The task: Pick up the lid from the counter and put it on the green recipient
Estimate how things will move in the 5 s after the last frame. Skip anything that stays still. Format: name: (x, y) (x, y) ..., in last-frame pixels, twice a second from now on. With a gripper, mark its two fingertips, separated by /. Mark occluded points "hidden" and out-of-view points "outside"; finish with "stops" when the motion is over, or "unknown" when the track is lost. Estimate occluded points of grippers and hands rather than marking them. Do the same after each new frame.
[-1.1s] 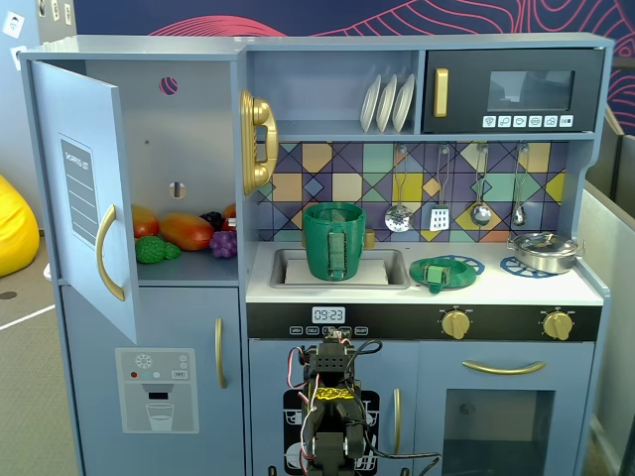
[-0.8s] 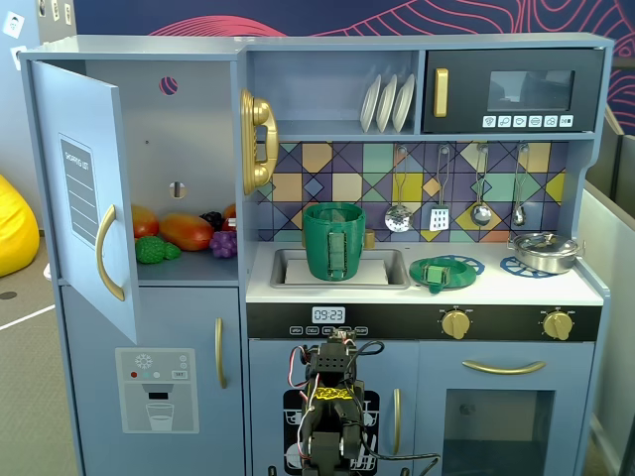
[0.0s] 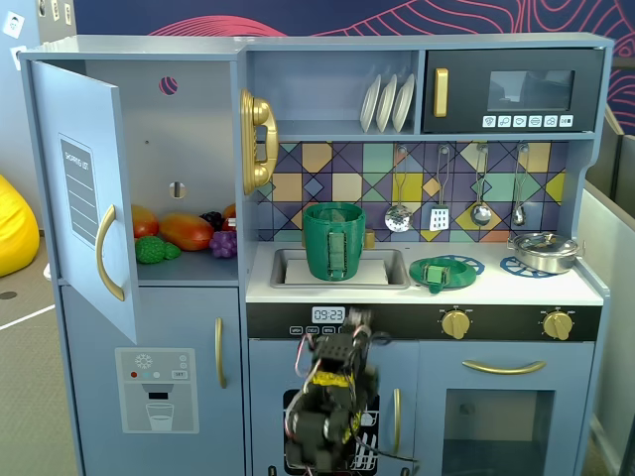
green lid: (443, 274) (443, 274) (443, 274) (443, 274) (444, 273) (445, 264) (426, 230) (394, 220) (362, 210) (336, 202) (334, 207)
black robot gripper: (363, 339)/(363, 332) (417, 309)/(417, 300) (432, 296)/(431, 286) (443, 283)/(435, 272) (447, 278)/(430, 273) (444, 267)/(432, 265) (426, 236)/(414, 234) (397, 225)/(384, 224) (368, 214)/(355, 213) (344, 206)/(331, 206) (343, 210)/(330, 210)

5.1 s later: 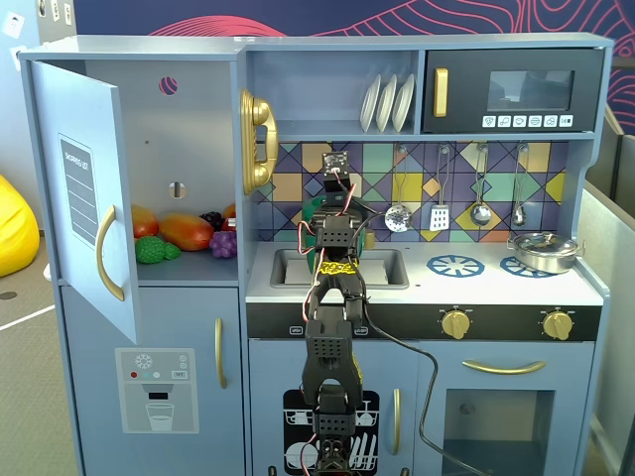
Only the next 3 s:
black robot gripper: (342, 211)/(329, 211) (347, 212)/(328, 212) (354, 208)/(325, 208) (342, 216)/(319, 216) (341, 290)/(332, 289) (337, 337)/(335, 332) (335, 344)/(335, 338)

